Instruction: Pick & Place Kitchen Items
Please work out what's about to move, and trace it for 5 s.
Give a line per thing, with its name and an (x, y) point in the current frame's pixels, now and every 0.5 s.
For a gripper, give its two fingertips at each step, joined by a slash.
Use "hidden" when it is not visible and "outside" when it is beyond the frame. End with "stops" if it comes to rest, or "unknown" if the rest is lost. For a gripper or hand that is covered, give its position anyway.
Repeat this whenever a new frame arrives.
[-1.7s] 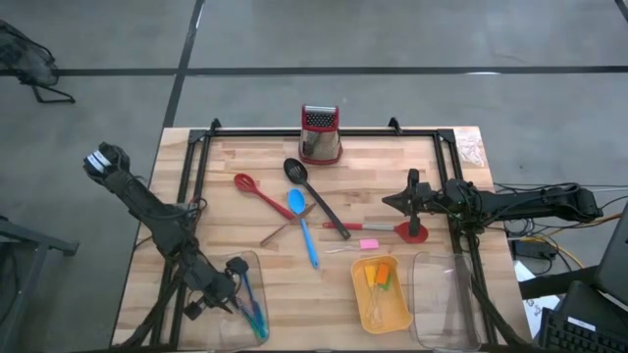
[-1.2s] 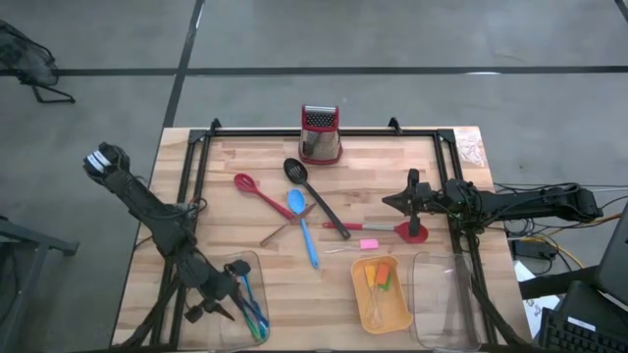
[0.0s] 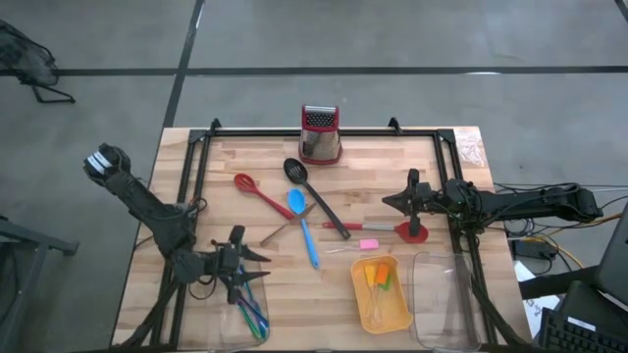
copper table knife: (289, 224) (289, 224) (289, 224) (289, 224) (289, 224) (289, 224) (289, 224) (289, 224) (289, 225) (292, 225) (286, 241)
robot's left gripper: (270, 261)/(269, 272) (270, 260)/(269, 271) (271, 258)/(271, 269) (281, 243)/(281, 255) (284, 205)/(288, 215) (288, 210)/(293, 221) (284, 218)/(289, 229) (283, 220)/(288, 231) (285, 223)/(285, 226) (278, 222)/(279, 225) (278, 229)/(277, 232)

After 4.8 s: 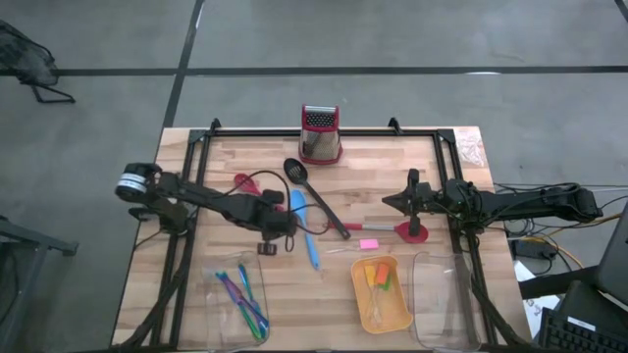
copper table knife: (298, 225) (268, 265) (238, 305) (238, 302) (248, 304) (244, 301) stops
robot's left gripper: (281, 223)/(280, 226) (261, 253)/(260, 256) (235, 299)/(232, 301) (237, 289)/(234, 293) (243, 296)/(241, 300) (248, 288)/(243, 299) (255, 286)/(252, 298) (263, 263)/(264, 276) (270, 235)/(274, 246) (269, 229)/(273, 241) (273, 233)/(276, 245)

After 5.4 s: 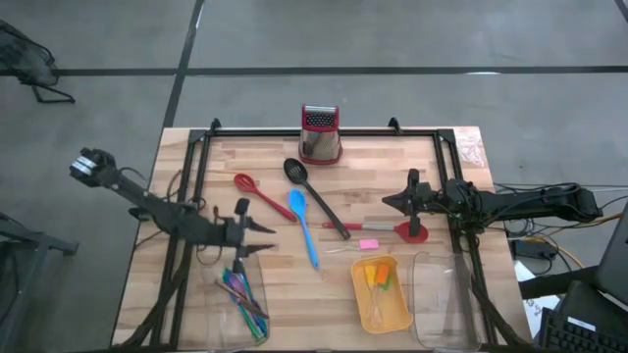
robot's left gripper: (275, 230)/(274, 243) (254, 215)/(252, 227) (241, 212)/(240, 223) (240, 222)/(237, 234) (244, 220)/(242, 231) stops
robot's right gripper: (382, 200)/(382, 200) (382, 200)/(382, 200) (382, 200)/(382, 200) (382, 200)/(382, 200) (382, 200)/(382, 200) (382, 200)/(382, 200) (384, 194)/(384, 194) (381, 194)/(381, 194) (357, 199)/(357, 199) (338, 197)/(339, 194) (315, 204)/(321, 192)

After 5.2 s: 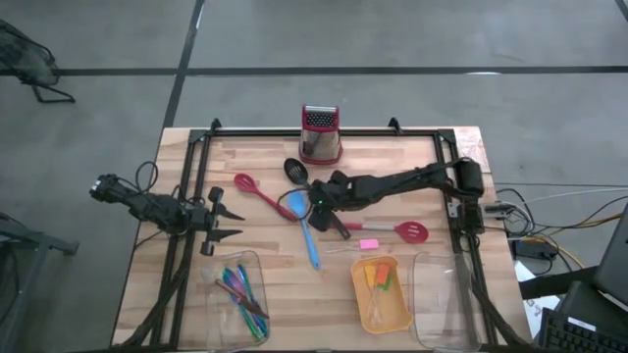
black slotted spoon: (314, 194) (314, 196) (313, 197) (314, 197) (315, 195) (327, 196) (352, 218) (386, 257) (410, 275) (428, 286) (433, 285)
robot's right gripper: (314, 208)/(320, 196) (317, 207)/(322, 196) (318, 204)/(321, 199) (317, 200)/(318, 200) (321, 196)/(321, 195) (331, 197)/(332, 196) (359, 222)/(359, 221) (393, 272)/(394, 271) (417, 300)/(417, 299) (430, 290)/(431, 289) (436, 292)/(439, 289)

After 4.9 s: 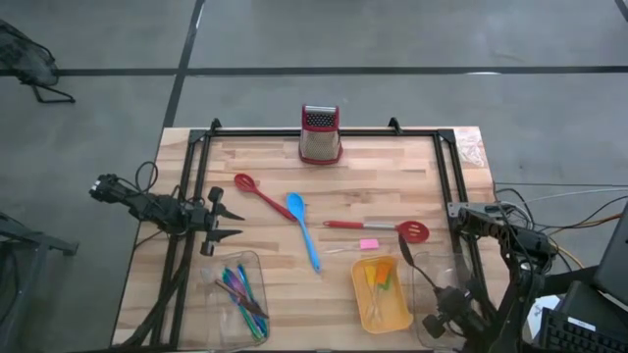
black slotted spoon: (434, 285) (432, 284) (429, 284) (426, 284) (425, 284) (426, 281) (425, 273) stops
clear plastic container: (444, 300) (444, 300) (444, 300) (444, 300) (444, 298) (443, 294) (443, 286) stops
robot's right gripper: (435, 290)/(437, 289) (437, 294)/(446, 287) (425, 288)/(434, 280) (418, 276)/(425, 269) (414, 285)/(420, 278) (418, 282)/(423, 277) (433, 280)/(433, 279) (431, 284)/(431, 284) (421, 278)/(425, 274) (416, 275)/(428, 265) (417, 274)/(426, 266)

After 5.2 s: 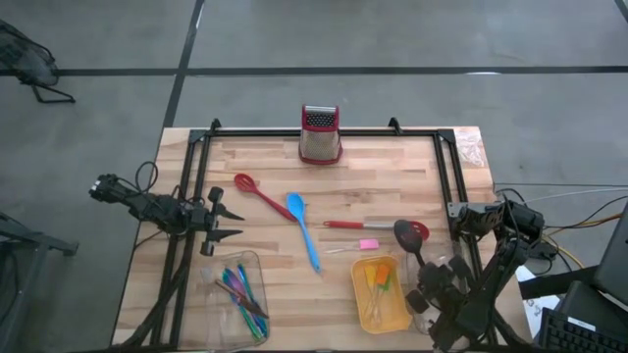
black slotted spoon: (425, 272) (427, 274) (431, 276) (437, 278) stops
clear plastic container: (440, 287) (442, 291) (444, 295) (445, 299) stops
robot's right gripper: (421, 273)/(428, 268) (424, 275)/(427, 273) (432, 275)/(436, 273) (440, 280)/(446, 276) (431, 283)/(445, 275) (418, 286)/(430, 276) (385, 258)/(394, 246) (347, 233)/(350, 219) (338, 226)/(339, 213) (337, 228)/(336, 216) (337, 227)/(337, 218)

